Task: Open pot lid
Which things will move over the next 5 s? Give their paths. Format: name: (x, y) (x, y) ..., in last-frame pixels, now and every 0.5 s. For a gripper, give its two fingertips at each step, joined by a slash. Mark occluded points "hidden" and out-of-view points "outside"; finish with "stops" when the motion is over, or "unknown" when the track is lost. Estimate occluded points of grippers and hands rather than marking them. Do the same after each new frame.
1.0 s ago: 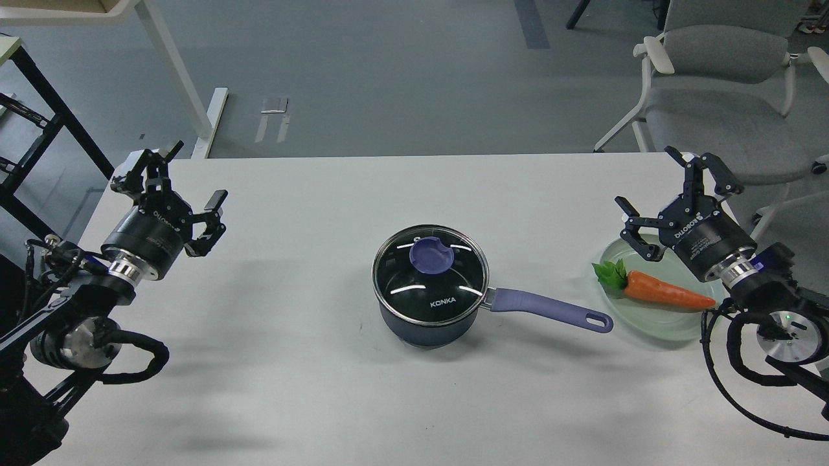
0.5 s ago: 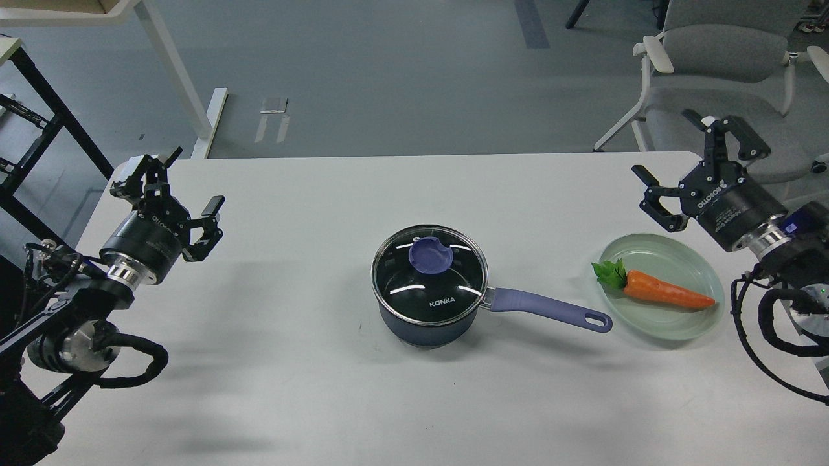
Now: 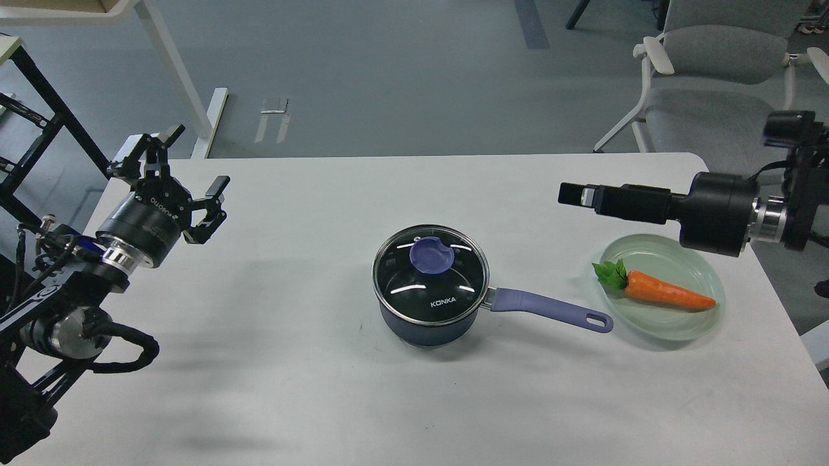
glass lid with purple knob: (430, 274) (430, 274) (430, 274) (430, 274) (430, 274) (431, 273) (431, 273) (431, 273) (431, 272) (424, 249) (287, 229)
robot's left gripper: (179, 128)/(222, 175) (180, 113)/(225, 162) (178, 112)/(223, 161) (186, 109)/(229, 159) (243, 92)/(262, 139) (409, 201)/(379, 169) (445, 263)/(426, 211) (444, 277)/(426, 228) (442, 271)/(436, 252) (432, 249)/(426, 230) (282, 230)/(272, 213)
robot's right gripper: (570, 177)/(589, 187) (550, 313)/(571, 269) (542, 335)/(558, 295) (550, 333)/(558, 309) stops

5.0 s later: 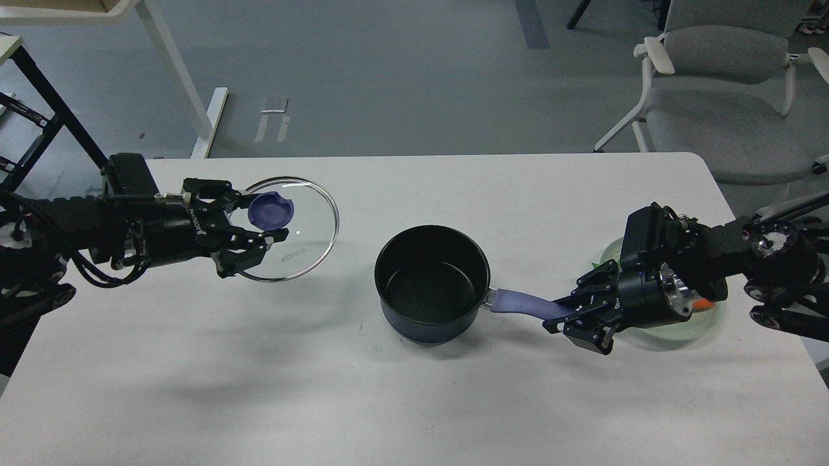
glass lid with purple knob: (282, 228) (233, 287) (223, 304) (232, 312) stops
robot's left gripper: (278, 233)/(267, 215) (235, 289)/(224, 272) (230, 310)/(211, 284) (243, 321)/(217, 283) (239, 254)/(203, 232) (197, 109)/(186, 146) (159, 53)/(169, 105) (139, 37)/(158, 94) (113, 41)/(143, 99) (118, 42)/(150, 99) (129, 59)/(158, 114)
robot's right gripper: (552, 331)/(557, 316) (551, 332)/(557, 316) (550, 332)/(556, 316) (549, 332)/(555, 316) (551, 331)/(556, 314) (551, 338)/(565, 293) (558, 272)/(582, 230) (597, 88)/(635, 75) outside/(718, 42) outside/(701, 42) (732, 2)/(700, 65)

